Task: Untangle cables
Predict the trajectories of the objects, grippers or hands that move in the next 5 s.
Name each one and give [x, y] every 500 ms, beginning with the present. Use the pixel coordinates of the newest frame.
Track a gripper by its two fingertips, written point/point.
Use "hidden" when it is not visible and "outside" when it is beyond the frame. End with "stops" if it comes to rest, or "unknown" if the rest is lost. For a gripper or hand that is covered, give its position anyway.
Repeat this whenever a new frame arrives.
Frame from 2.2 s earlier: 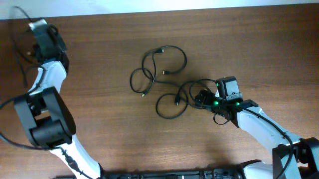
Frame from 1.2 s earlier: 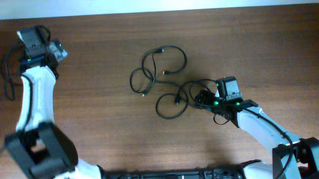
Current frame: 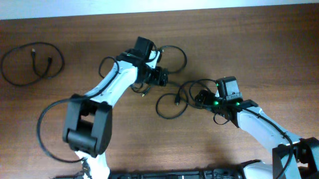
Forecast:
short thin black cable: [157, 70] [144, 45] hidden [90, 61] [89, 61] stops
long black cable: [175, 89] [175, 89] [175, 89] [175, 89] [175, 89] [175, 89] [176, 89] [176, 88] [176, 86] [172, 86] [166, 86]
robot's left gripper: [149, 78]/[168, 80] [157, 56]/[157, 56] [88, 23]/[88, 23] [92, 37]/[93, 37] [91, 57]/[112, 51] [110, 49]/[130, 43] [127, 49]/[153, 49] [162, 84]/[186, 87] [182, 87]/[186, 87] [159, 79]/[159, 79] [148, 80]/[171, 79]
robot's right gripper: [196, 98]/[215, 106] [196, 98]/[215, 106] [196, 98]/[215, 106] [196, 98]/[215, 106] [196, 98]/[215, 106] [196, 98]/[215, 106] [196, 97]/[215, 105] [228, 91]/[244, 103] [227, 103]/[246, 113] [222, 107]/[240, 118] [219, 111]/[238, 123]

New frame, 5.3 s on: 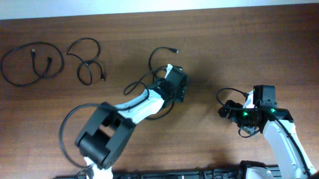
long black cable: [162, 87] [161, 89] [160, 92] [160, 96] [162, 101] [163, 106] [165, 115] [124, 106] [119, 100] [141, 101] [145, 103]
robot's left gripper: [166, 85]/[182, 89] [175, 86]/[179, 87] [164, 70]/[164, 70] [165, 79]/[165, 79] [163, 82]/[175, 76] [156, 96]/[162, 94] [160, 103]/[160, 103] [101, 78]/[101, 78] [58, 81]/[58, 81] [142, 78]/[142, 78] [144, 93]/[156, 92]

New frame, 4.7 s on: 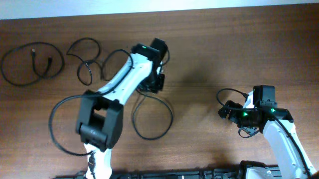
long black cable: [148, 104] [143, 102] [151, 105] [157, 93] [162, 80] [171, 75] [174, 74] [170, 76] [165, 86] [138, 81] [81, 103]
robot's left gripper: [149, 91]/[154, 91] [130, 93]/[152, 90] [147, 98]/[151, 97] [146, 49]/[146, 49] [139, 75]/[139, 75] [174, 64]/[176, 65] [172, 69]/[185, 75] [163, 72]/[178, 76] [168, 82]/[168, 82] [151, 70]/[151, 70] [7, 100]/[7, 100]

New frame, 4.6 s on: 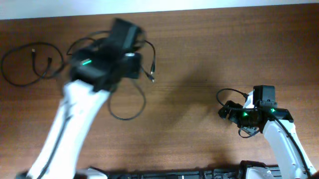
long black cable: [131, 80] [69, 108] [57, 106] [60, 108] [60, 106] [60, 105] [60, 106] [54, 108] [40, 115] [37, 125] [36, 125]
robot's left gripper: [130, 63]/[130, 63] [0, 109]/[0, 109] outside [2, 103]/[2, 103] [36, 97]/[51, 75] [117, 59]/[131, 50] [124, 73]/[126, 71] [114, 65]/[114, 65] [20, 107]/[20, 107] [25, 132]/[24, 121] [48, 167]/[52, 142]

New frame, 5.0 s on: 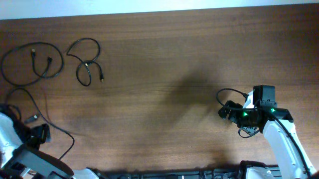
long black cable: [36, 125] [38, 125] [34, 120] [29, 114] [29, 117] [28, 118] [29, 125] [30, 133] stops
robot's left gripper: [48, 167]/[52, 142] [63, 163]/[63, 163] [17, 134]/[17, 134] [44, 137]/[30, 120] [12, 110]/[20, 85] [19, 104]/[26, 90] [11, 120]/[14, 102] [45, 58]/[67, 42] [55, 103]/[86, 93] [70, 166]/[103, 164] outside

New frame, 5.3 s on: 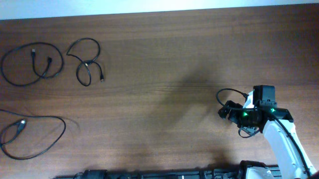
robot's left gripper: outside outside [82, 107]/[109, 105] [89, 106]/[114, 105] stops
robot's right gripper: [219, 112]/[238, 124] [219, 112]/[238, 124] [219, 112]/[238, 124] [219, 112]/[238, 124] [219, 112]/[238, 124] [219, 112]/[238, 124] [220, 105]/[240, 114] [218, 107]/[239, 109] [220, 111]/[242, 110] [231, 101]/[254, 98] [221, 99]/[244, 97]

